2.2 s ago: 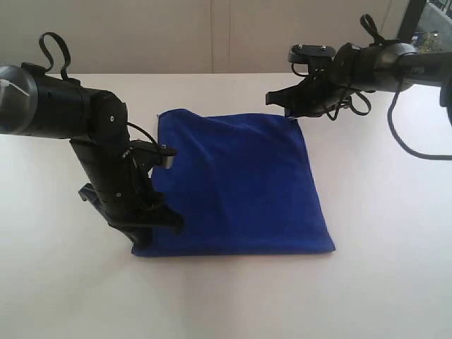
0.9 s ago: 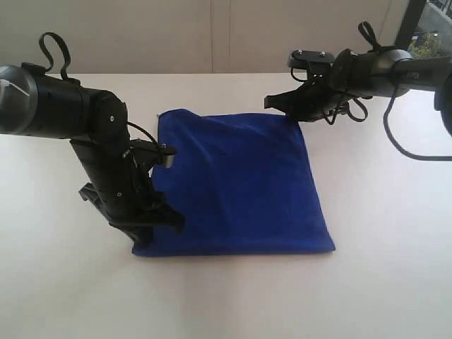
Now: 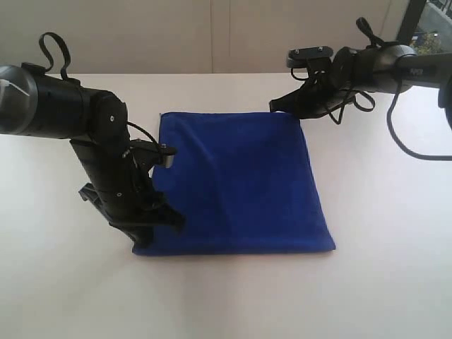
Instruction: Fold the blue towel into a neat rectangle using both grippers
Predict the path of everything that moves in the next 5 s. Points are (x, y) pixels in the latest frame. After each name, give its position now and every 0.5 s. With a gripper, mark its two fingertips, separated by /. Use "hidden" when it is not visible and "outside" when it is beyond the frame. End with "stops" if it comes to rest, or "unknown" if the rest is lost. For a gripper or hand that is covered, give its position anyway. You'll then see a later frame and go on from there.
robot's left gripper: (146, 242)/(148, 243) (146, 242)/(148, 243) (146, 242)/(148, 243) (146, 242)/(148, 243) (146, 242)/(148, 243) (155, 173)/(157, 174) (172, 144)/(175, 144) (175, 168)/(177, 168) (169, 173)/(171, 173) (167, 149)/(169, 149) (122, 167)/(124, 169)
robot's right gripper: (295, 115)/(296, 115) (292, 118)/(299, 117) (289, 97)/(299, 96) (286, 126)/(287, 126) (298, 132)/(298, 132) (301, 111)/(301, 111) (282, 113)/(282, 113) (282, 130)/(282, 130) (287, 132)/(287, 132) (291, 101)/(291, 101) (327, 127)/(327, 127)

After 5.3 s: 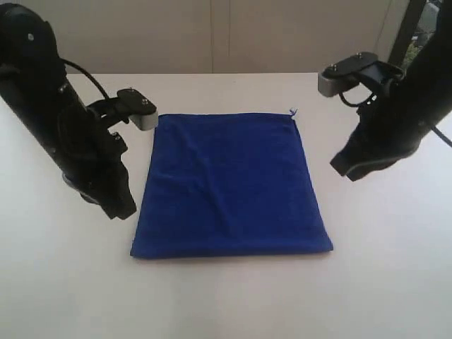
blue towel: (230, 186) (230, 186) (230, 186) (230, 186) (230, 186) (230, 186) (230, 186) (229, 188) (223, 196) (219, 198) (219, 188)
robot's left gripper: (127, 211)/(128, 213) (141, 230)/(142, 232) (143, 237)/(142, 261) (144, 239)/(140, 264) (144, 237)/(140, 263) (143, 244)/(139, 270) (143, 245)/(140, 270) (143, 245)/(139, 271) (134, 266)/(134, 270) (115, 268)/(113, 272) (127, 200)/(127, 204)
robot's right gripper: (350, 174)/(350, 174) (322, 233)/(322, 232) (327, 251)/(325, 233) (327, 255)/(324, 230) (326, 254)/(323, 229) (327, 260)/(324, 235) (323, 261)/(320, 236) (322, 264)/(320, 248) (321, 254)/(321, 253) (323, 247)/(323, 246) (316, 182)/(316, 181)

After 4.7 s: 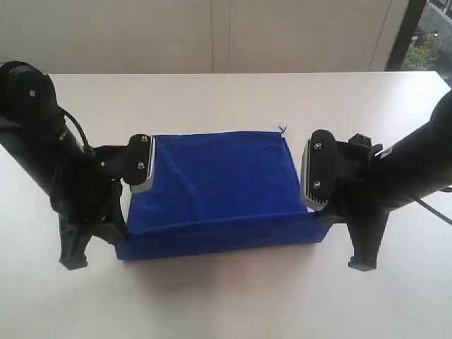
blue towel: (218, 196) (220, 182) (219, 170) (217, 159) (215, 152) (213, 150) (213, 151) (215, 153) (215, 154) stops
robot's left gripper: (120, 240)/(120, 244) (131, 181)/(132, 184) (130, 135)/(131, 139) (135, 127)/(136, 130) (141, 111)/(143, 115) (132, 113)/(134, 116) (138, 118)/(139, 121) (140, 121)/(141, 124) (142, 122)/(143, 125) (144, 129)/(146, 132) (140, 118)/(152, 142)
robot's right gripper: (320, 221)/(320, 220) (313, 163)/(313, 162) (300, 134)/(300, 133) (291, 111)/(291, 110) (286, 102)/(286, 101) (286, 97)/(286, 96) (286, 110)/(286, 110) (287, 116)/(287, 116) (288, 114)/(288, 114) (288, 125)/(288, 125) (286, 129)/(293, 113)

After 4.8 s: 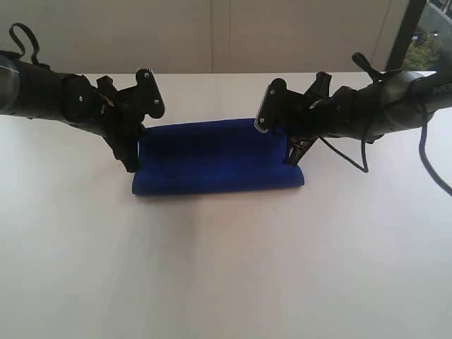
robot's left gripper: (145, 130)/(146, 133) (139, 115)/(153, 145) (137, 101)/(139, 103) (91, 96)/(94, 96) (115, 141)/(117, 140) (137, 140)/(139, 139) (138, 148)/(139, 147) (137, 149)/(139, 148) (137, 149)/(139, 148) (137, 149)/(139, 148) (139, 144)/(141, 143)
robot's right gripper: (289, 123)/(289, 122) (285, 125)/(297, 104) (298, 88)/(299, 88) (322, 96)/(322, 95) (320, 142)/(320, 142) (307, 163)/(308, 163) (308, 174)/(308, 174) (269, 166)/(269, 166) (290, 172)/(290, 172) (315, 172)/(315, 172) (302, 175)/(302, 175)

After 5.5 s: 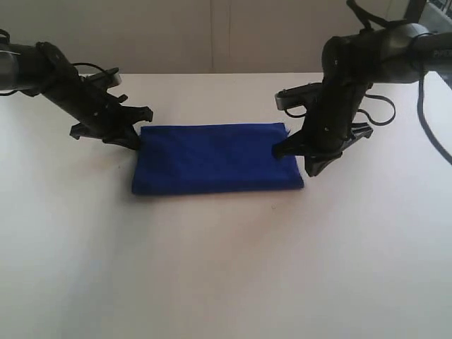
robot's left gripper: (139, 146)/(141, 145) (140, 141)/(141, 140) (141, 142)/(142, 141) (91, 115)/(93, 114) (49, 110)/(51, 110) outside outside stops
robot's right gripper: (309, 174)/(310, 174) (297, 184)/(297, 184) (298, 183)/(299, 183) (325, 129)/(326, 129) (354, 140)/(354, 140) outside outside outside outside outside outside

